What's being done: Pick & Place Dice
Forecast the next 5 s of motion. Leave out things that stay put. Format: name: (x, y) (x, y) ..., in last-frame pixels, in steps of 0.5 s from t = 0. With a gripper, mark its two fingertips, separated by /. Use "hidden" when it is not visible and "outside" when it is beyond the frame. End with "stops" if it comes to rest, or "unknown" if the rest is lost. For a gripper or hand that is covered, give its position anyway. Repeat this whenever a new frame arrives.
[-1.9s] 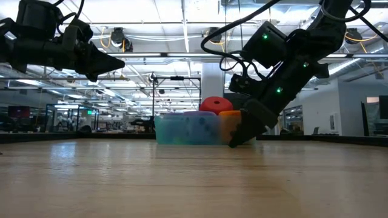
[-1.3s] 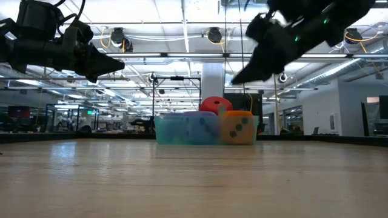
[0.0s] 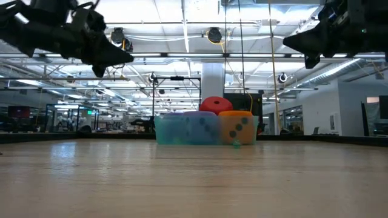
small green die: (236, 145) (248, 145) (224, 145) (249, 145) (268, 145) (266, 145) (266, 145) (266, 145) (266, 145) (267, 140) (245, 110)
robot's left gripper: (133, 58)/(133, 58) (186, 64)/(186, 64) (227, 133)/(228, 132) (224, 142)/(226, 143) (247, 119)/(251, 118) (268, 117)/(278, 117) (261, 131)/(270, 133) (263, 130)/(273, 134) (258, 148)/(270, 153) (264, 153)/(267, 154) (264, 88)/(265, 88)

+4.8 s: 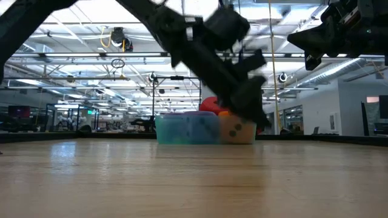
small green die: (266, 125) (202, 79) (156, 57) hidden hidden hidden hidden hidden hidden hidden hidden
robot's left gripper: (267, 127)/(269, 127) (211, 34)/(212, 33) (161, 56)/(161, 54) (145, 71)/(145, 69) (169, 97)/(170, 97) (177, 119)/(179, 120) (172, 94)/(175, 94) (132, 38)/(132, 38) (100, 25)/(100, 25) (99, 47)/(99, 47) (96, 58)/(96, 58)
robot's right gripper: (288, 37)/(288, 37) (290, 35)/(290, 35) (290, 35)/(290, 35) (289, 35)/(289, 35) (290, 33)/(290, 33) (289, 35)/(289, 35) (289, 35)/(289, 35) (285, 44)/(285, 44) (291, 42)/(291, 42) (295, 60)/(295, 60) (296, 63)/(296, 63)

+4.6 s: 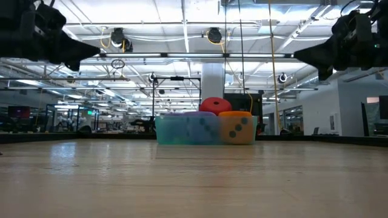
robot's left gripper: (99, 50)/(99, 50) (96, 59)/(96, 59) (96, 65)/(96, 65) (97, 65)/(97, 65) (99, 64)/(99, 64) stops

